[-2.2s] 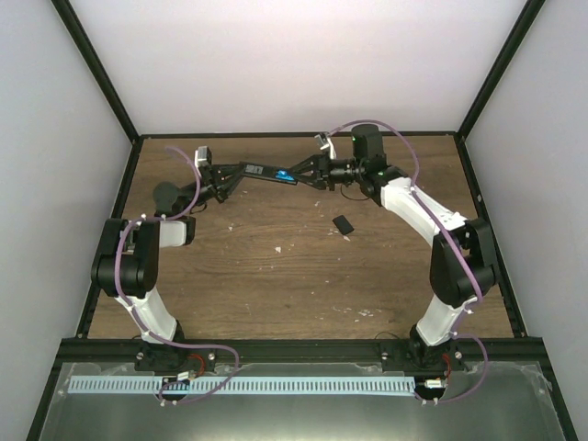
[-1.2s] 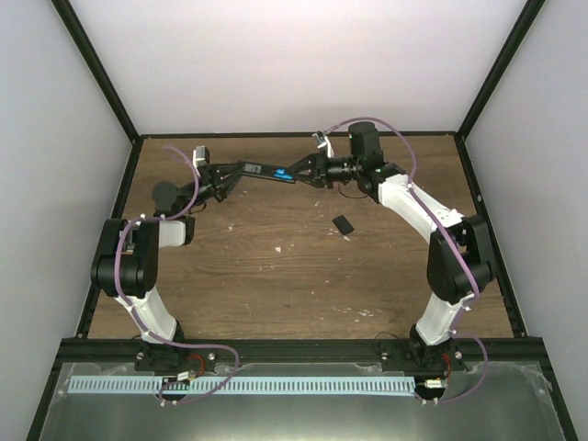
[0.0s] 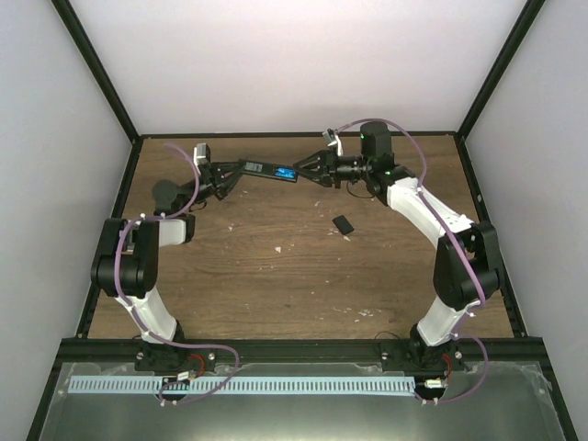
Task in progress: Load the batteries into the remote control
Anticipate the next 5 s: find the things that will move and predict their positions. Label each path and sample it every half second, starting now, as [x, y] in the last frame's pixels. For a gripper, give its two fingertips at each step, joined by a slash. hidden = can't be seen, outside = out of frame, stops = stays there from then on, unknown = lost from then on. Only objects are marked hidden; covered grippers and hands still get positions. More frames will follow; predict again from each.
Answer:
robot's right gripper: [296, 167]/[298, 172] [294, 168]/[295, 171] [293, 168]/[295, 170] [292, 166]/[295, 169] [293, 164]/[295, 168] [291, 169]/[294, 172] [291, 170]/[293, 172] [290, 169]/[293, 171] [290, 166]/[292, 168] [288, 163]/[291, 165] [288, 161]/[290, 162]

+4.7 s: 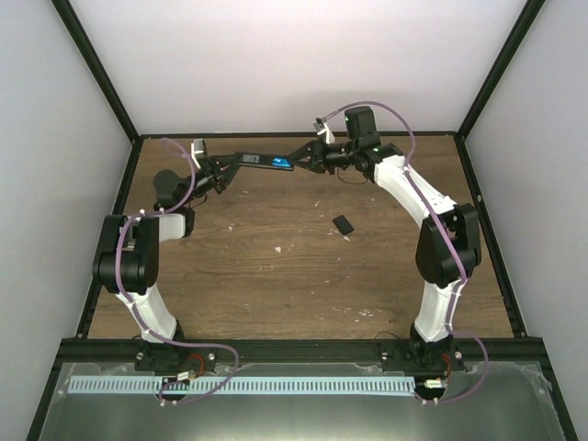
black remote control: [265, 161] [266, 161] [266, 173] [273, 192] [278, 209] [282, 223] [280, 223] [280, 225] [280, 225] [282, 224] [286, 225]
blue battery: [282, 161] [284, 160] [283, 174] [288, 197] [292, 215] [296, 231] [294, 231] [293, 234] [293, 235] [294, 234] [298, 234]
blue battery: [281, 164] [283, 164] [282, 178] [286, 201] [291, 219] [294, 234] [292, 234] [291, 237] [291, 237] [293, 236] [297, 237]
robot's left gripper: [243, 159]/[243, 157] [245, 159]/[244, 157] [242, 164]/[242, 162] [252, 185]/[252, 183] [267, 201]/[268, 200] [266, 212]/[268, 211] [266, 212]/[268, 210] [266, 213]/[268, 212] [266, 212]/[268, 211] [267, 212]/[269, 210] [271, 213]/[272, 212]
robot's right gripper: [288, 161]/[290, 162] [288, 160]/[290, 161] [301, 152]/[310, 154] [344, 178]/[370, 178] [345, 206]/[374, 202] [343, 224]/[368, 217] [340, 224]/[362, 216] [336, 232]/[356, 224] [336, 234]/[354, 225] [339, 233]/[353, 226] [342, 232]/[352, 227]

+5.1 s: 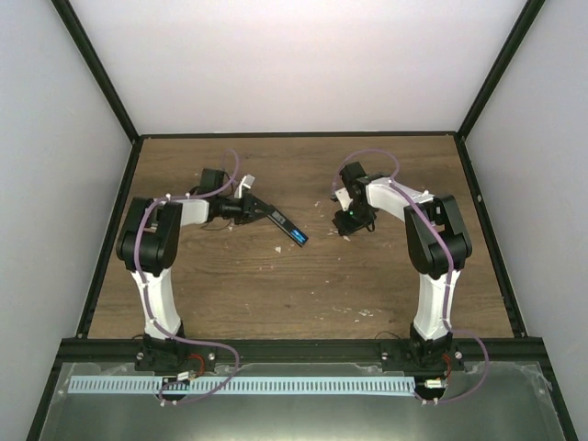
black remote control: [287, 225] [290, 227] [291, 229] [291, 230] [291, 231] [291, 231] stops
black battery cover: [343, 224] [339, 221] [314, 227] [304, 233] [302, 239] [302, 241] [302, 243] stops
robot's right gripper: [342, 232]/[352, 227] [341, 229]/[350, 224] [315, 232]/[322, 226] [308, 240]/[314, 233] [308, 247]/[313, 240] [308, 248]/[313, 241] [306, 250]/[312, 242] [303, 253]/[310, 244] [300, 252]/[308, 242] [301, 244]/[308, 234] [303, 237]/[308, 230]

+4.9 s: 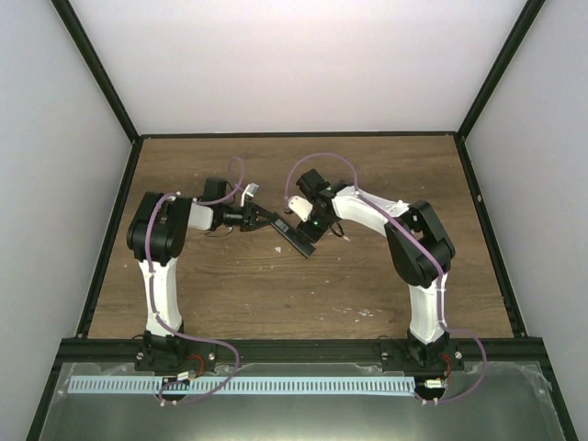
robot's right gripper: [303, 239]/[309, 232] [303, 236]/[308, 230] [301, 236]/[306, 230] [300, 235]/[305, 231] [302, 223]/[306, 219] [310, 244]/[316, 240] [310, 245]/[317, 241] [310, 246]/[316, 242] [309, 247]/[314, 243] stops

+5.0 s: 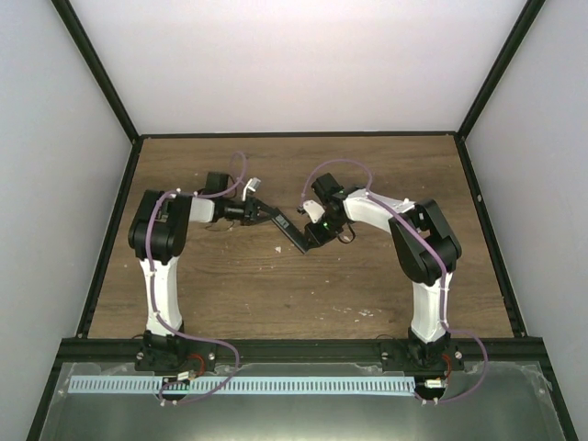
black remote control: [292, 231] [292, 230] [293, 230] [293, 229] [295, 231] [303, 243] [305, 239] [305, 234] [305, 236] [304, 238] [311, 236]
black battery cover: [302, 243] [302, 243] [302, 243] [302, 242] [304, 245] [313, 258] [314, 254] [315, 250] [314, 253] [313, 255] [321, 252]
robot's left gripper: [277, 216]/[277, 215] [279, 215]/[280, 214] [279, 215]/[280, 214] [280, 215]/[280, 214] [280, 215]/[280, 214] [294, 229]/[295, 228] [293, 219]/[293, 218] [292, 215]/[292, 214] [292, 218]/[292, 217] [292, 218]/[292, 217] [287, 220]/[289, 218]
robot's right gripper: [306, 245]/[311, 243] [307, 245]/[312, 242] [307, 244]/[312, 241] [306, 242]/[311, 240] [303, 235]/[307, 233] [302, 198]/[313, 192] [311, 229]/[327, 219] [304, 241]/[313, 234] [303, 241]/[305, 238] stops

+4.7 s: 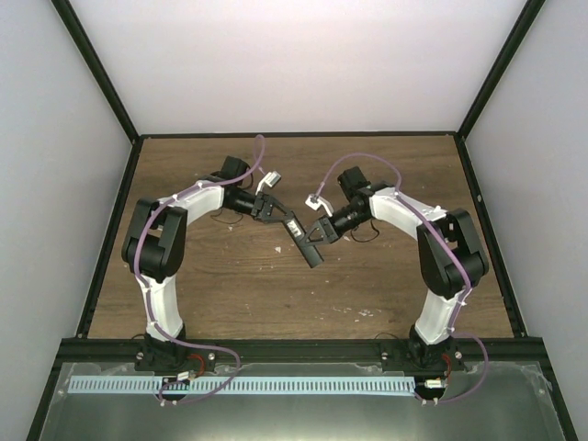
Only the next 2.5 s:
black remote control: [302, 239] [318, 234] [309, 232] stops
black battery cover: [312, 255] [328, 249] hidden hidden hidden hidden
robot's left gripper: [292, 219]/[293, 217] [261, 206]/[265, 203] [246, 193]/[255, 188] [233, 198]/[243, 191] [233, 197]/[243, 191] [221, 170]/[242, 163]
robot's right gripper: [303, 243]/[304, 242] [316, 241]/[317, 240] [307, 229]/[309, 227] [308, 234]/[311, 230] [297, 242]/[307, 227] [312, 193]/[343, 178]

